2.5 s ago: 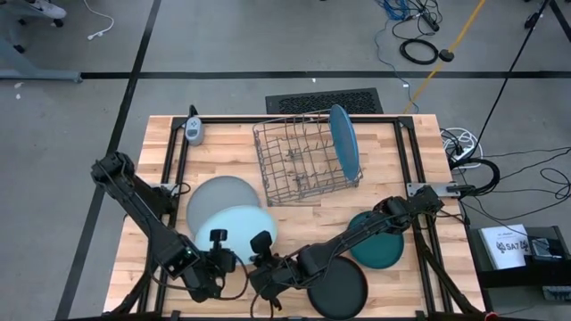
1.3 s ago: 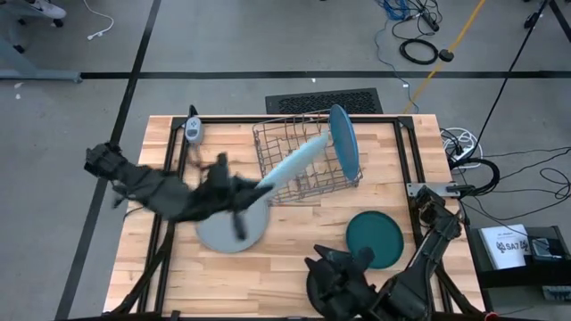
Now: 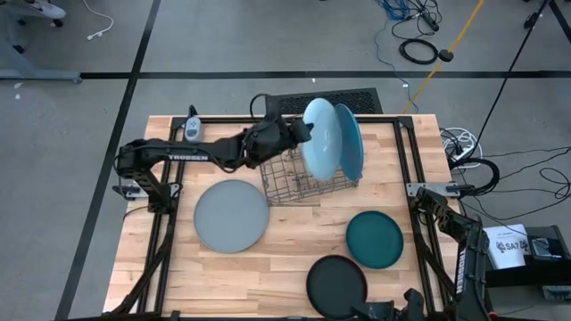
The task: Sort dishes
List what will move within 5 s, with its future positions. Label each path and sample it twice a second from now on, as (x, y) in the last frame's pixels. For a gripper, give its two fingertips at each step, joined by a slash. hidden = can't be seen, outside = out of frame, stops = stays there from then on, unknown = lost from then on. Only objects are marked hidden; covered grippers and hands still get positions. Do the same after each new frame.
light blue plate: (321, 140) (316, 138) (314, 140) (318, 141) (324, 143) (329, 144) (334, 146) (336, 147) (329, 149) (322, 151) (322, 151)
robot's left gripper: (312, 124)/(312, 124) (305, 122)/(305, 122) (305, 126)/(305, 126) (306, 128)/(306, 128) (309, 136)/(309, 136) (321, 134)/(323, 133) (326, 134)/(330, 133) (332, 132)/(336, 132) (334, 133)/(339, 132) (333, 125)/(335, 130) (271, 150)/(274, 164)
robot's right gripper: (351, 305)/(352, 304) (351, 304)/(352, 304) (351, 303)/(352, 303) (351, 303)/(352, 303) (351, 303)/(352, 303) (352, 303)/(352, 303) (351, 302)/(351, 302) (351, 302)/(351, 302) (351, 301)/(351, 301) (351, 301)/(351, 301) (344, 289)/(344, 289)

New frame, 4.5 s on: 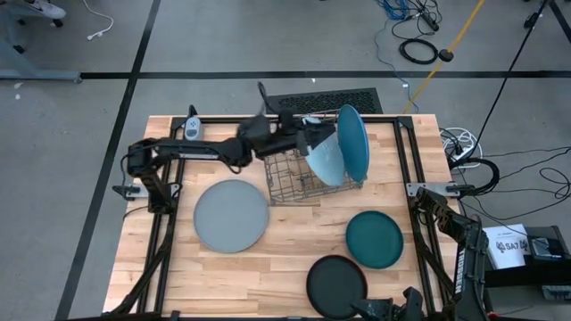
light blue plate: (322, 151) (322, 151) (321, 152) (321, 152) (321, 152) (326, 150) (326, 150) (326, 150) (328, 148) (336, 146) (346, 143)
gray plate: (231, 216) (231, 216) (231, 216) (231, 216) (232, 217) (235, 219) (278, 212) (281, 163) (304, 147) (316, 143) (325, 139)
robot's left gripper: (333, 125)/(335, 130) (271, 150)/(274, 164) (241, 226)/(241, 237) (242, 240)/(240, 255) (242, 246)/(241, 251) (228, 253)/(228, 253) (254, 256)/(254, 256) (277, 183)/(277, 183) (310, 166)/(310, 166) (339, 158)/(339, 158) (337, 150)/(337, 150)
robot's right gripper: (351, 301)/(351, 301) (344, 289)/(344, 289) (332, 271)/(332, 271) (332, 274)/(332, 274) (332, 274)/(332, 273) (332, 274)/(332, 274) (332, 274)/(332, 273) (332, 274)/(332, 274) (337, 280)/(337, 280) (340, 282)/(340, 282) (347, 290)/(347, 290)

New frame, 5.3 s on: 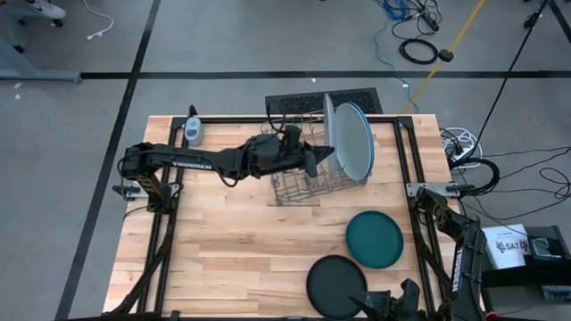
gray plate: (330, 136) (331, 139) (332, 141) (332, 142) (331, 143) (331, 145) (333, 145) (341, 144) stops
robot's left gripper: (333, 147)/(333, 147) (330, 145)/(330, 145) (334, 148)/(334, 148) (333, 146)/(333, 146) (333, 149)/(334, 150) (339, 153)/(343, 157) (333, 154)/(341, 157) (338, 153)/(343, 158) (310, 169)/(312, 191) (299, 246)/(293, 264) (308, 262)/(303, 271)
robot's right gripper: (350, 293)/(350, 293) (349, 293)/(350, 293) (349, 293)/(349, 293) (349, 293)/(350, 293) (349, 293)/(350, 293) (349, 293)/(349, 293) (349, 293)/(349, 293) (348, 291)/(348, 291) (348, 292)/(348, 292) (332, 271)/(332, 271) (319, 268)/(319, 268)

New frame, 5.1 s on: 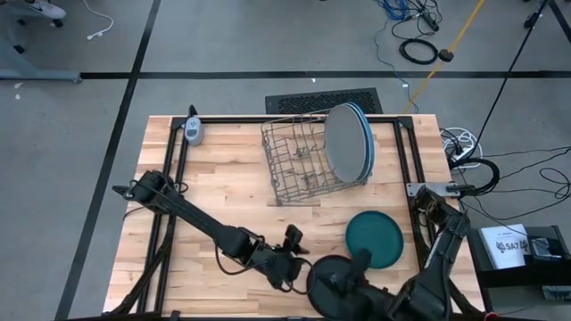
small teal plate: (375, 239) (375, 239) (375, 239) (375, 239) (371, 236) (363, 228) (354, 220) (313, 215) (307, 214) (306, 210) (308, 193)
robot's left gripper: (309, 254)/(305, 262) (281, 229)/(280, 239) (247, 202)/(248, 212) (246, 203)/(247, 213) (246, 202)/(247, 213) (246, 200)/(247, 210) (250, 194)/(253, 205) (272, 210)/(269, 221) (286, 208)/(281, 224) (289, 217)/(289, 219) (292, 196)/(292, 197)
robot's right gripper: (318, 274)/(318, 274) (333, 276)/(338, 267) (340, 242)/(350, 234) (346, 245)/(355, 238) (345, 243)/(354, 236) (356, 238)/(357, 238) (345, 242)/(345, 242) (324, 244)/(324, 243) (320, 241)/(320, 241) (320, 239)/(320, 239) (321, 233)/(322, 221)

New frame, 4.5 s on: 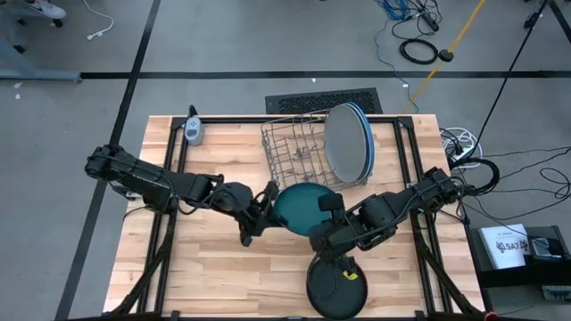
small teal plate: (306, 210) (308, 193) (310, 177) (311, 160) (320, 145) (325, 138) (324, 144) (323, 150) stops
robot's left gripper: (289, 217)/(289, 219) (292, 196)/(292, 197) (293, 193)/(293, 193) (296, 184)/(296, 184) (310, 118)/(310, 118) (324, 132)/(324, 132) (317, 131)/(317, 131) (324, 141)/(324, 141) (322, 141)/(323, 141) (319, 142)/(319, 142) (322, 148)/(322, 148)
robot's right gripper: (320, 239)/(320, 239) (321, 233)/(322, 221) (322, 231)/(327, 218) (326, 233)/(331, 221) (327, 241)/(333, 229) (342, 261)/(347, 249) (354, 276)/(358, 263) stops

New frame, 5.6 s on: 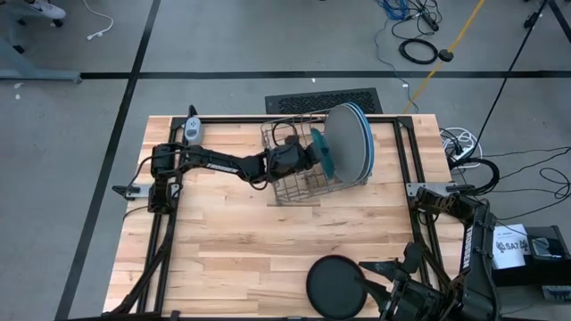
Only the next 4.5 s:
robot's left gripper: (326, 150)/(328, 148) (330, 147)/(334, 146) (335, 146)/(340, 146) (333, 157)/(338, 157) (334, 147)/(334, 147) (332, 142)/(333, 142) (328, 134)/(328, 134) (320, 132)/(320, 132) (321, 138)/(322, 138) (322, 140)/(322, 140)

